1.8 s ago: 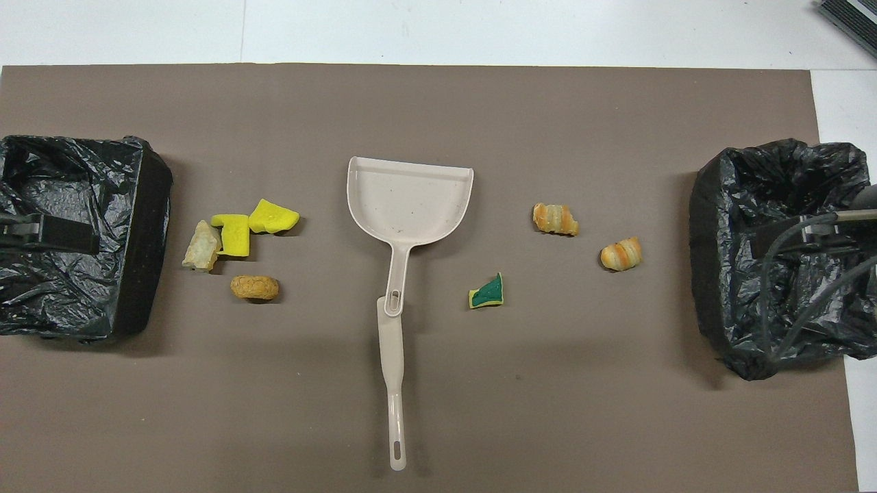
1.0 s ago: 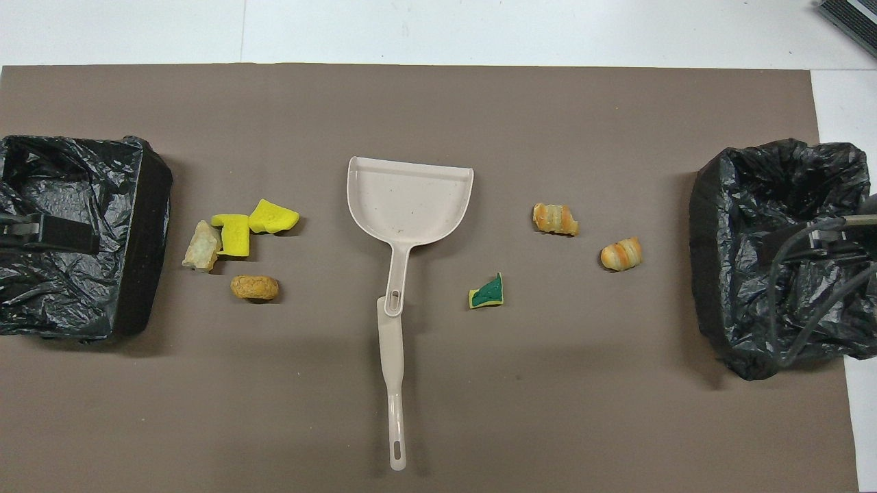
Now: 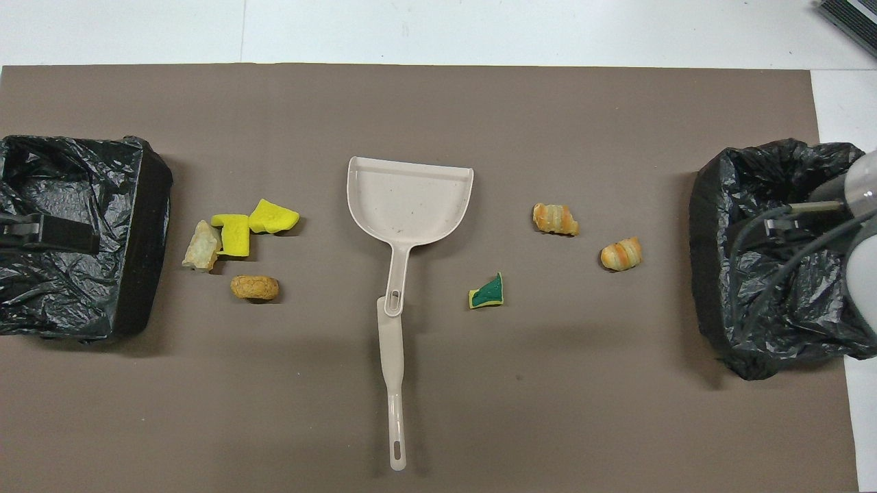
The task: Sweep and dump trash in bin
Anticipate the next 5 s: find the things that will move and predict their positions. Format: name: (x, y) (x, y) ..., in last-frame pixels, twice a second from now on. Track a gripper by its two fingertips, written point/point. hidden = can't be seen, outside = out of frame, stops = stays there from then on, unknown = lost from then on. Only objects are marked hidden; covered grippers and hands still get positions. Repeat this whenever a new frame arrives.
beige dustpan: (408, 216) (408, 216) (408, 216) (408, 216) (408, 216) (408, 216) (415, 210) (425, 193) (448, 168) (479, 154) (498, 186)
robot's left gripper: (89, 244)/(10, 245) (89, 244)/(10, 245) (89, 244)/(10, 245) (89, 244)/(10, 245) (89, 244)/(10, 245) (89, 244)/(10, 245) (89, 244)/(10, 245) (89, 244)/(10, 245) (89, 244)/(10, 245) (108, 246)/(29, 248) (267, 277)/(198, 277)
robot's right gripper: (800, 247)/(731, 249) (713, 211)/(651, 218) (621, 200)/(563, 204) (510, 228)/(456, 223) (439, 263)/(389, 253) (416, 274)/(384, 269) (414, 265)/(397, 263) (420, 258)/(403, 257) (482, 216)/(464, 219) (532, 196)/(518, 207) (565, 206)/(558, 222)

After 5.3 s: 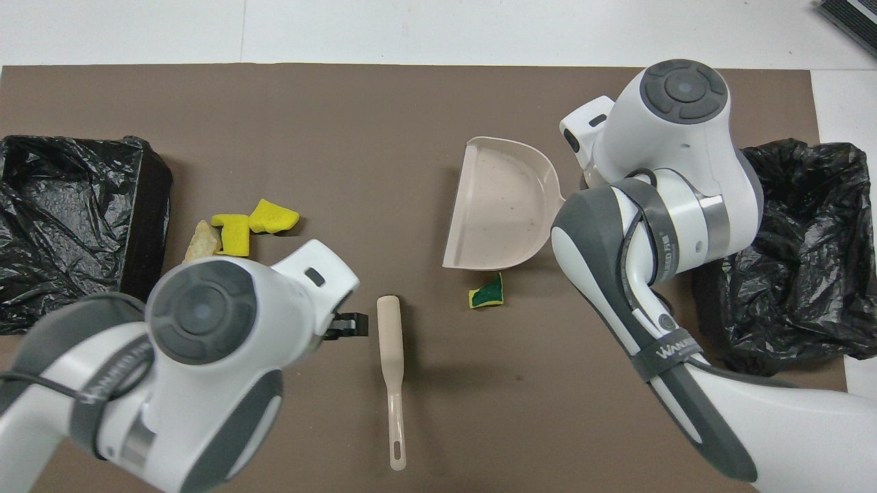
beige dustpan: (515, 207) (521, 228) (517, 237) (522, 238) (498, 259) (455, 283) (444, 283) stops
beige hand brush: (392, 379) (392, 379) (392, 379) (397, 379) (332, 361) (207, 318) (151, 296) (200, 286) (254, 285) (228, 269) (245, 275)
yellow L-shaped sponge piece: (232, 233) (232, 233) (232, 233) (232, 233) (232, 233) (232, 233) (232, 233) (255, 229) (304, 232) (323, 234) (343, 233)
yellow sponge wedge: (273, 216) (273, 216) (273, 216) (273, 216) (273, 216) (273, 216) (273, 216) (295, 214) (344, 214) (363, 214) (375, 208)
pale bread chunk: (201, 246) (201, 246) (201, 246) (201, 246) (201, 246) (201, 246) (201, 246) (229, 242) (265, 241) (279, 242) (307, 246)
brown nugget: hidden (255, 288) (255, 288) (255, 288) (255, 288) (255, 288) (255, 288) (255, 288) (289, 296) (306, 300) (316, 306)
robot's left gripper: (346, 326)/(283, 327) (414, 398)/(361, 395) (417, 417)/(373, 413) (402, 418)/(387, 417) (344, 403)/(328, 402) (215, 362)/(197, 363) (164, 336)/(147, 339) (198, 321)/(182, 323) (276, 330)/(262, 329) (234, 311)/(218, 311) (242, 309)/(227, 310)
robot's right gripper: (587, 207)/(584, 224) (590, 217)/(589, 235) (585, 222)/(585, 240) (591, 223)/(591, 241) (565, 237)/(567, 255) (511, 262)/(513, 279) (501, 266)/(502, 284) stops

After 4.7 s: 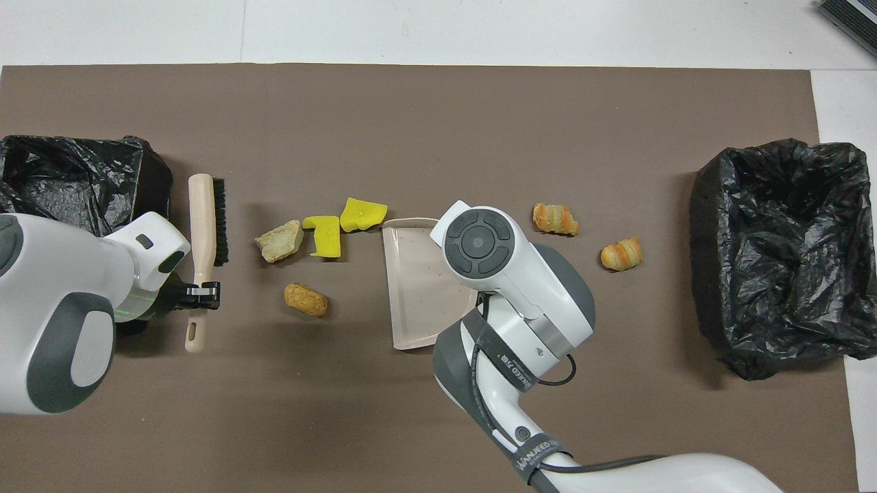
beige dustpan: (445, 282) (445, 282) (445, 282) (445, 282) (445, 282) (445, 282) (445, 282) (447, 281) (452, 275) (456, 267) (483, 252)
beige hand brush: (203, 260) (270, 284) (334, 307) (363, 331) (314, 359) (314, 379) (337, 366) (361, 343) (375, 317) (362, 295) (330, 258)
yellow L-shaped sponge piece: (323, 234) (354, 233) (388, 236) (422, 252) (422, 252) (422, 252) (422, 252) (424, 250) (434, 243) (443, 234) (469, 220)
yellow sponge wedge: (363, 214) (382, 204) (396, 197) (396, 197) (396, 197) (396, 197) (396, 197) (396, 197) (398, 191) (401, 181) (401, 179)
pale bread chunk: (279, 241) (323, 250) (371, 265) (418, 293) (417, 293) (417, 293) (417, 293) (424, 292) (437, 288) (442, 280) (472, 267)
brown nugget: (306, 300) (323, 310) (336, 318) hidden (349, 337) (349, 337) (363, 330) (389, 319) (409, 307) (413, 297) (443, 287)
robot's left gripper: (213, 301)/(197, 302) (274, 321)/(259, 321) (343, 348)/(329, 347) (376, 362)/(362, 361) (339, 393)/(324, 401) (341, 413)/(328, 422) (358, 392)/(345, 399) (389, 373)/(376, 379) (405, 345)/(392, 351) (385, 329)/(372, 334) (349, 302)/(334, 305)
robot's right gripper: (503, 261)/(504, 278) (503, 261)/(505, 279) (503, 261)/(505, 279) (503, 261)/(505, 279) (503, 261)/(505, 279) (504, 262)/(505, 279) (504, 262)/(505, 279) (504, 262)/(506, 279) (512, 259)/(513, 276) (515, 255)/(515, 272) (544, 237)/(546, 254)

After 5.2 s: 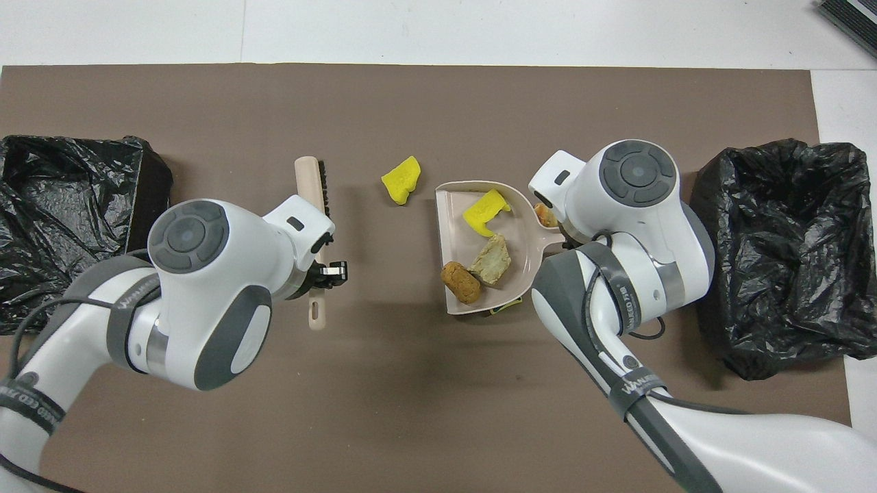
beige dustpan: (499, 245) (515, 230) (499, 227) (480, 227) (463, 225) (470, 224) (502, 201) (603, 195) (736, 221) (845, 246) (874, 262)
beige hand brush: (314, 240) (314, 192) (334, 199) (361, 222) (376, 242) (360, 239) (295, 238) (295, 296) (351, 345) (388, 379) (390, 382)
yellow L-shaped sponge piece: (485, 212) (500, 199) (482, 195) (468, 198) (461, 199) (470, 196) (501, 172) (607, 166) (744, 188) (849, 212) (867, 228)
yellow sponge wedge: (401, 179) (401, 179) (402, 179) (410, 188) (425, 209) (430, 207) (460, 183) (562, 178) (697, 204) (804, 229) (821, 245)
pale bread chunk: (491, 260) (505, 248) (486, 242) (466, 243) (451, 245) (462, 242) (493, 221) (598, 217) (737, 241) (844, 266) (858, 281)
brown nugget: (462, 282) (478, 271) (461, 266) (439, 264) (420, 260) (430, 259) (461, 240) (564, 238) (703, 264) (814, 288) (809, 304)
robot's left gripper: (326, 279)/(311, 281) (315, 235)/(300, 233) (333, 241)/(319, 238) (361, 256)/(349, 251) (372, 285)/(359, 279) (363, 279)/(349, 275) (287, 282)/(269, 281) (310, 363)/(292, 363) (384, 402)/(369, 402) (393, 416)/(379, 417) (397, 417)/(383, 418)
robot's right gripper: (566, 226)/(568, 243) (582, 210)/(584, 228) (557, 207)/(559, 224) (534, 215)/(534, 231) (522, 221)/(521, 237) (533, 213)/(534, 229) (567, 191)/(568, 208) (680, 170)/(679, 189) (843, 191)/(844, 211) outside outside

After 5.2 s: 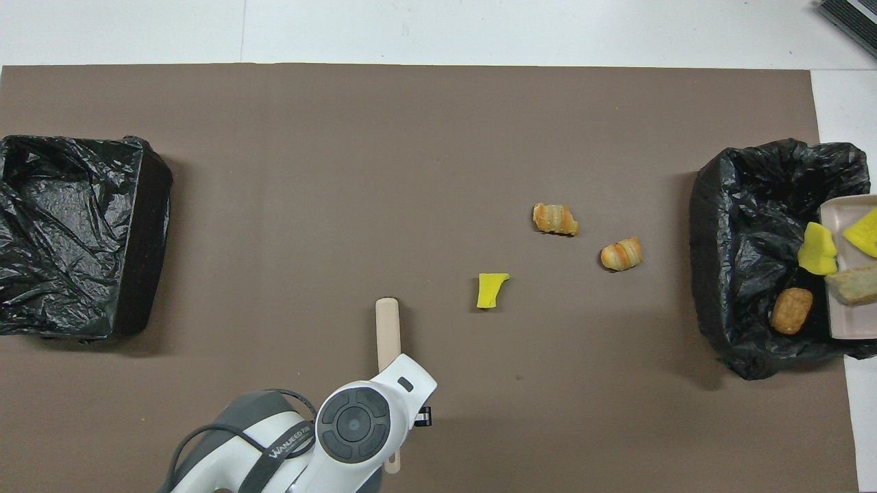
beige dustpan: (876, 266) (876, 269) (876, 265) (860, 266) (746, 261) (628, 236) (539, 211) (482, 197) (437, 187) (421, 183) (419, 182)
yellow L-shaped sponge piece: (866, 233) (855, 230) (828, 216) hidden (807, 205) stops
pale bread chunk: (855, 285) (839, 289) (837, 286) hidden hidden hidden (837, 286) stops
robot's left gripper: (402, 416)/(377, 418) (390, 370)/(338, 381) (297, 302)/(239, 313) (186, 285)/(123, 288) (118, 267)/(44, 267) (90, 244)/(11, 242) (84, 245)/(5, 243) (86, 248)/(7, 246) (74, 249)/outside (71, 238)/outside (71, 235)/outside
robot's right gripper: outside outside outside outside (858, 249)/(859, 272) (688, 254)/(683, 273) (591, 252)/(578, 265) (503, 256)/(486, 258) (437, 241)/(420, 240) (423, 235)/(400, 232) (443, 231)/(392, 224)

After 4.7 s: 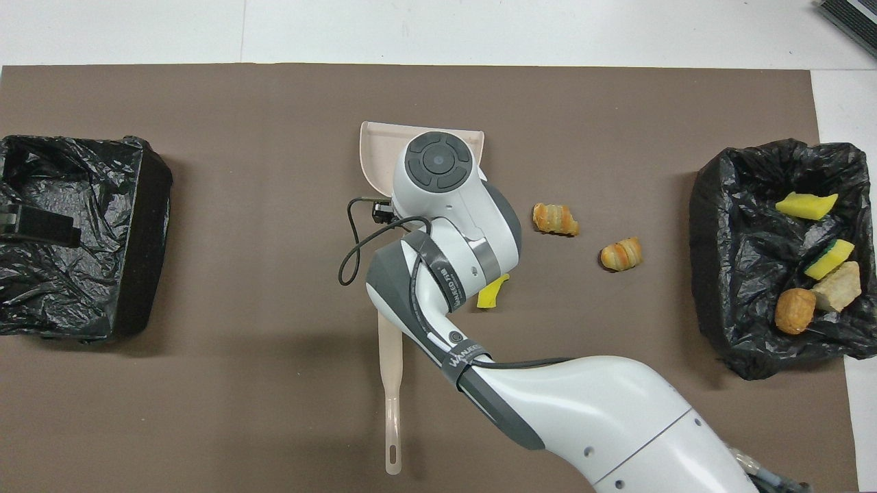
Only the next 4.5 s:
beige dustpan: (419, 182) (419, 182) (419, 182) (419, 182) (419, 182) (419, 182) (419, 182) (418, 176) (385, 202) (356, 238)
beige hand brush: (391, 383) (391, 383) (391, 383) (391, 383) (392, 384) (407, 381) (461, 360) (541, 314) (592, 292) (635, 277)
robot's left gripper: (70, 237)/outside (73, 222)/outside (158, 156)/(88, 161) (278, 150)/(217, 157) (391, 189)/(336, 191) (424, 217)/(372, 216) (435, 237)/(389, 234) (417, 237)/(400, 235) (341, 233)/(326, 223) (279, 282)/(271, 265)
robot's right gripper: (432, 229)/(395, 223) (432, 257)/(380, 253) (409, 354)/(356, 354) (413, 414)/(366, 411) (403, 417)/(377, 414) (408, 415)/(393, 412) (459, 400)/(444, 396) (542, 344)/(526, 341) (627, 308)/(612, 307) (640, 304)/(625, 304)

